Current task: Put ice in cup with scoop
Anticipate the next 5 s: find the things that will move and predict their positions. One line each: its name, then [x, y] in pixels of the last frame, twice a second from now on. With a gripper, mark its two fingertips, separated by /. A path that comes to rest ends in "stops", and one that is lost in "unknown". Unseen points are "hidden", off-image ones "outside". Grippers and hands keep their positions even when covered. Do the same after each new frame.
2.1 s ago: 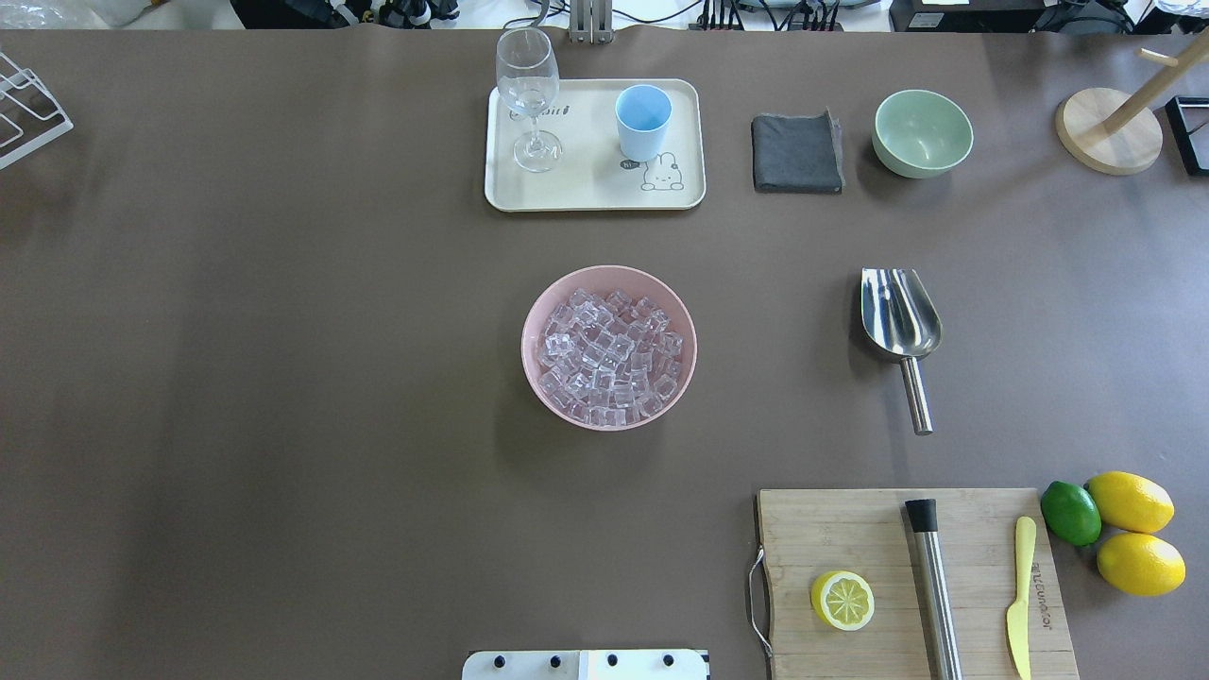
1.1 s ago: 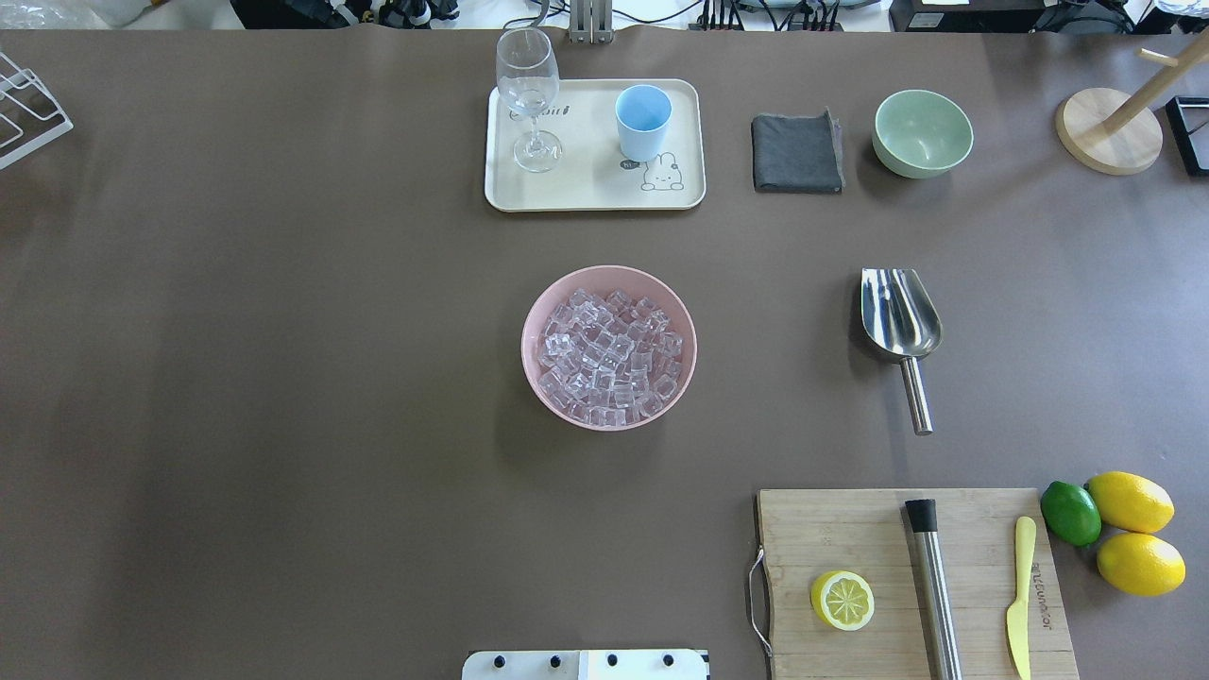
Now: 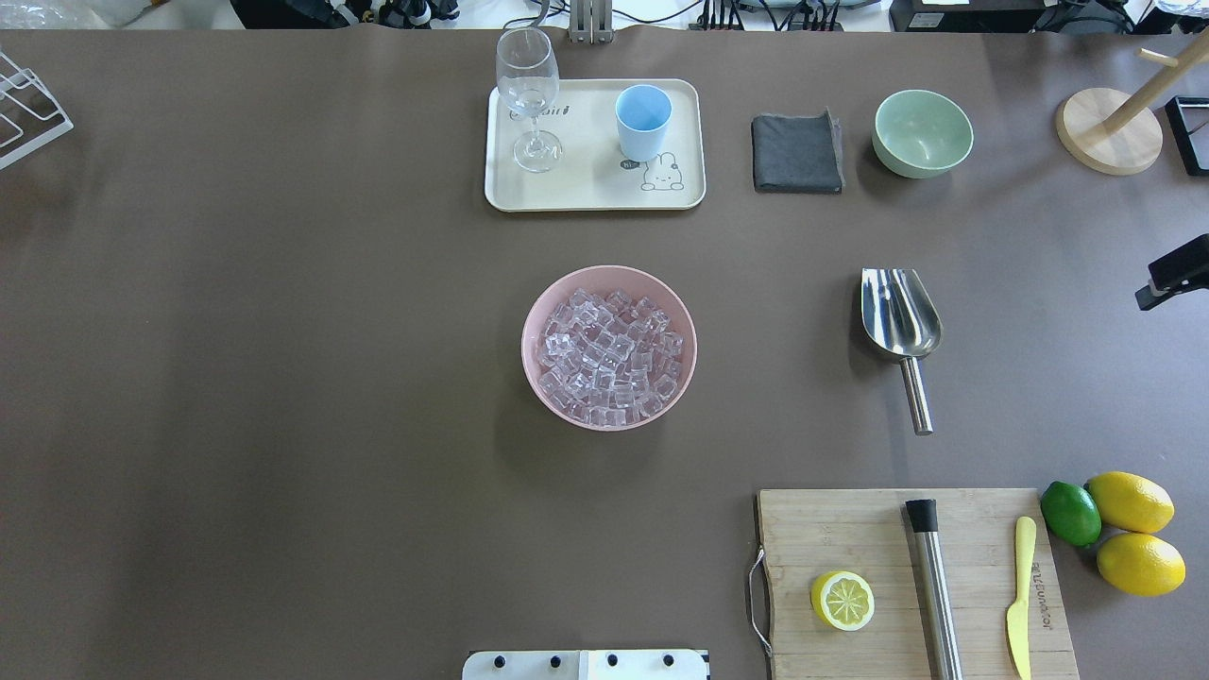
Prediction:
metal scoop: [903, 334] [903, 334] [903, 334] [903, 334] [905, 332] [913, 324] [916, 312] [889, 275] [875, 280] [855, 317] [823, 310]
robot's left gripper: outside [25, 275]/[74, 300] [259, 325]/[285, 376] [383, 366]/[399, 430] [426, 389]/[441, 457] [471, 372]/[485, 437] [491, 348]/[500, 413] [511, 331]/[521, 396] [523, 342]/[533, 407] [532, 347]/[540, 412] [533, 349]/[541, 414]
robot's right gripper: [1046, 333]/[1119, 342] [913, 389]/[984, 398] [882, 409]/[952, 412] [877, 418]/[942, 417] [917, 407]/[935, 406] [919, 396]/[936, 396] [937, 362]/[953, 358] [941, 345]/[953, 332] [958, 332]/[962, 313] [950, 329]/[947, 309] [871, 279]/[867, 261]

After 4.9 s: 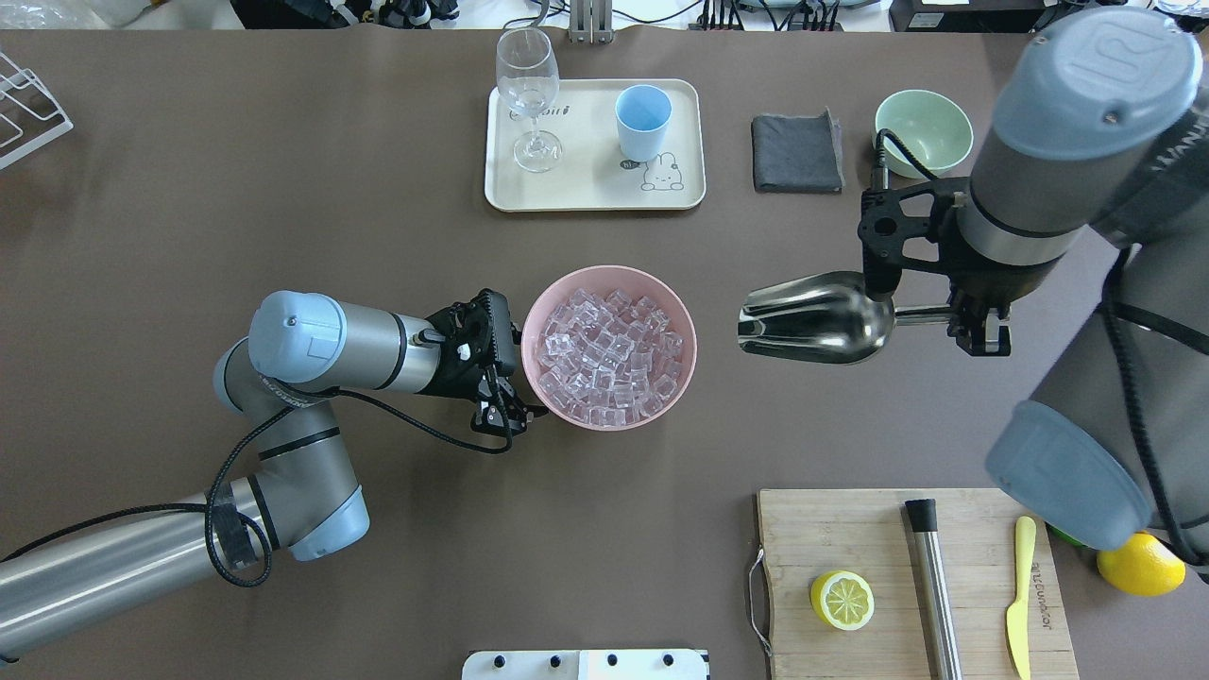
metal scoop: [850, 317] [759, 291] [757, 295] [754, 302] [741, 306] [729, 314] [718, 321] [700, 324] [684, 326] [648, 335] [636, 336]
robot's right gripper: [883, 281]/[878, 263] [865, 286]/[860, 268] [871, 300]/[866, 282] [851, 300]/[848, 281] [830, 305]/[829, 286] [824, 321]/[823, 302] [817, 325]/[816, 306] [789, 328]/[788, 310] [762, 335]/[762, 318] [738, 337]/[739, 319] [724, 339]/[725, 321]

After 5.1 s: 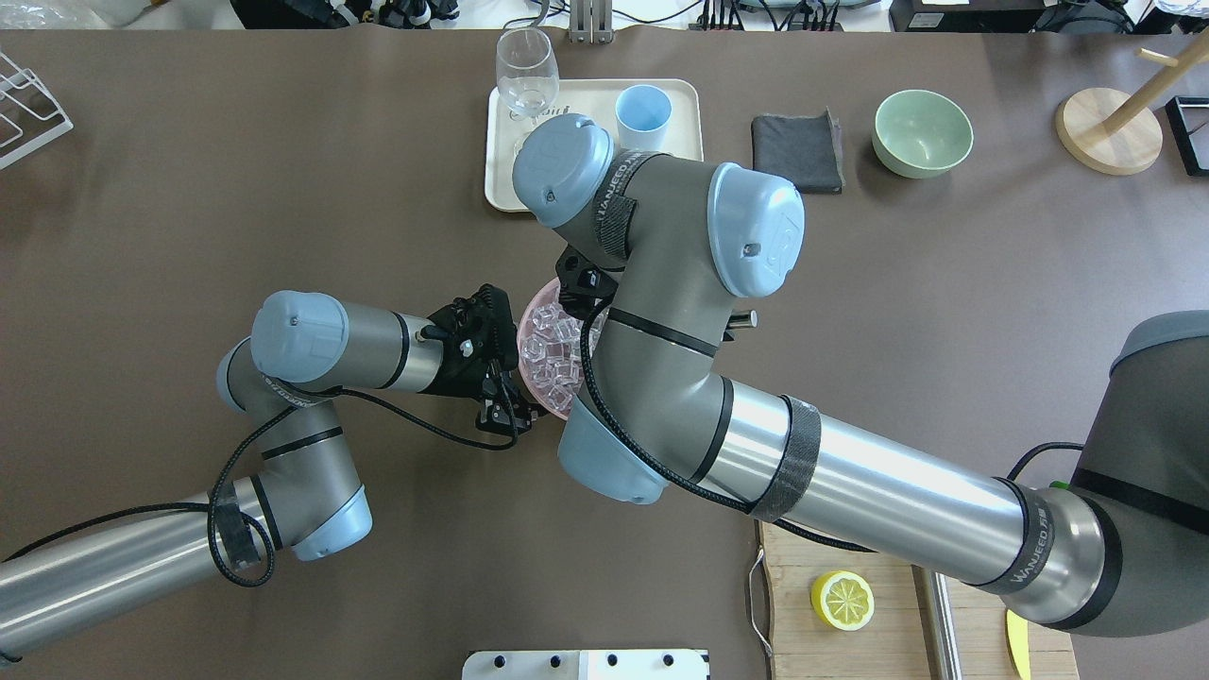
metal scoop: [635, 336] [633, 336] [639, 336] [643, 336] [652, 332] [662, 322] [661, 284] [653, 217] [664, 210] [718, 197] [741, 182]
clear ice cubes: hidden [589, 340] [593, 340] [593, 337] [596, 329] [602, 312] [612, 272] [625, 210] [648, 214] [706, 201] [729, 183]
robot's right gripper: [724, 339]/[725, 322] [728, 341]/[729, 324] [731, 343]/[732, 326] [721, 347]/[724, 330] [735, 356]/[739, 338] [751, 352]/[755, 334] [755, 332]/[762, 315] [725, 294]/[735, 279] [729, 288]/[740, 275] [774, 270]/[786, 258] [796, 248]/[809, 239]

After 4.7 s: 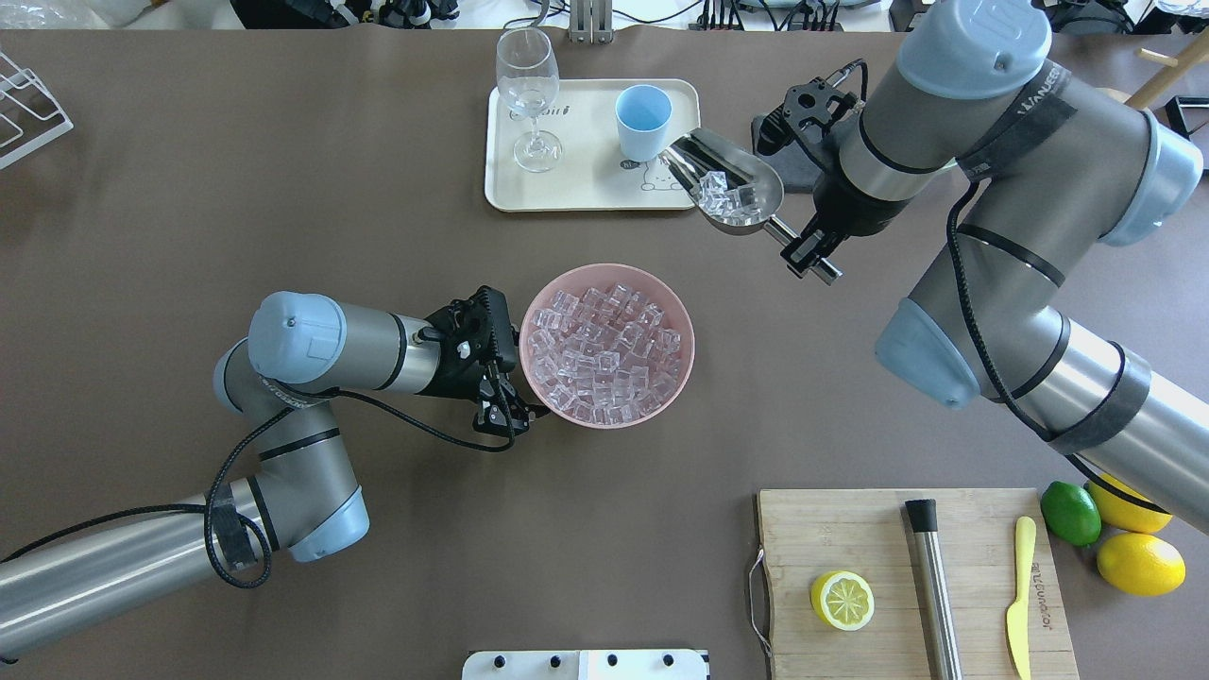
metal scoop: [739, 193] [742, 177] [741, 159] [718, 123] [722, 128] [717, 128] [713, 127] [712, 123] [730, 108] [862, 117] [934, 158]
clear ice cubes: [727, 195] [730, 177] [728, 156] [693, 113] hidden hidden [657, 115] [643, 118] stops
robot's left gripper: [530, 348]/[541, 412] [530, 347]/[542, 412] [530, 348]/[542, 412] [530, 348]/[541, 412] [530, 348]/[541, 412] [530, 348]/[541, 412] [530, 348]/[541, 412] [530, 348]/[541, 412] [510, 340]/[522, 404] [396, 297]/[416, 362] [210, 222]/[251, 275]
robot's right gripper: [792, 272]/[803, 261] [787, 227]/[800, 218] [756, 191]/[769, 183] [759, 177]/[773, 168] [769, 180]/[785, 172] [763, 172]/[778, 163] [756, 165]/[771, 157] [755, 159]/[770, 150] [819, 141]/[835, 132] [926, 175]/[943, 167] [1014, 242]/[1033, 237]

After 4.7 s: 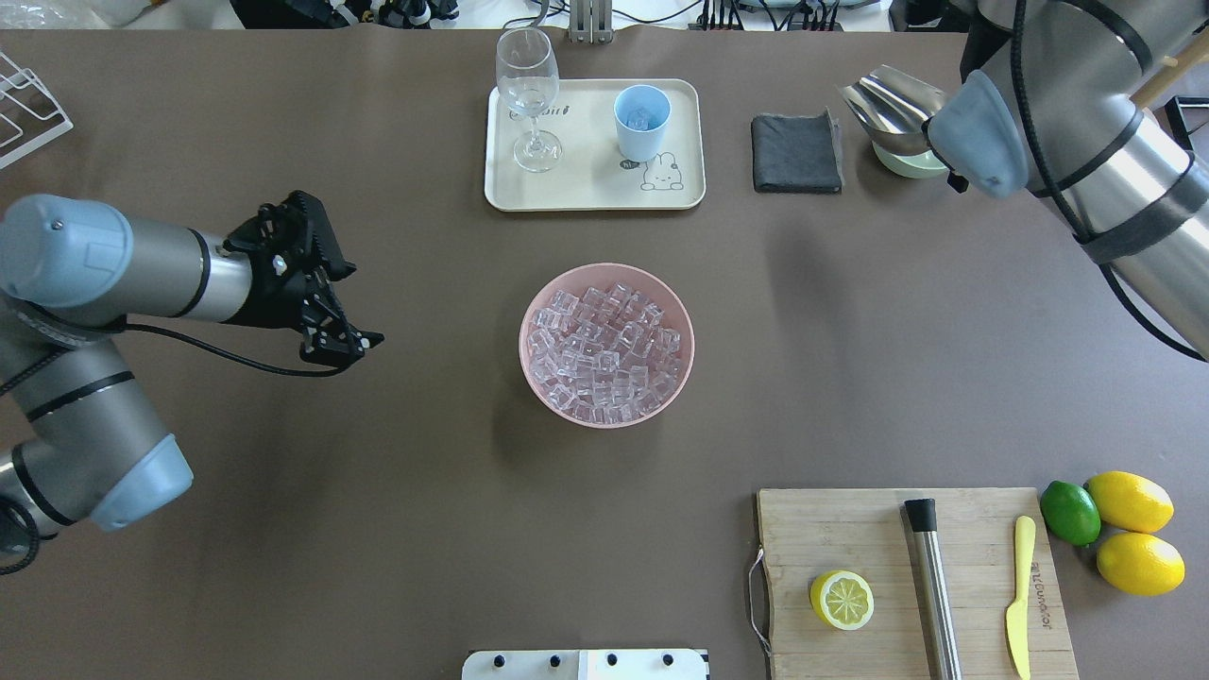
metal scoop: [914, 123] [943, 174] [971, 225] [973, 262] [958, 289] [944, 316] [938, 328] [936, 333] stops
robot's left gripper: [346, 274]/[370, 337] [147, 210]/[197, 259] [9, 207]/[76, 247] outside outside outside outside outside outside outside outside
robot's right gripper: [957, 192]/[974, 184] [1022, 265]/[1041, 262] [988, 313]/[1007, 314] [946, 360]/[964, 362] [945, 390]/[963, 391] [940, 398]/[958, 399] [937, 407]/[956, 408] [932, 409]/[966, 410] [934, 366]/[999, 371] [1042, 268]/[1118, 265] outside

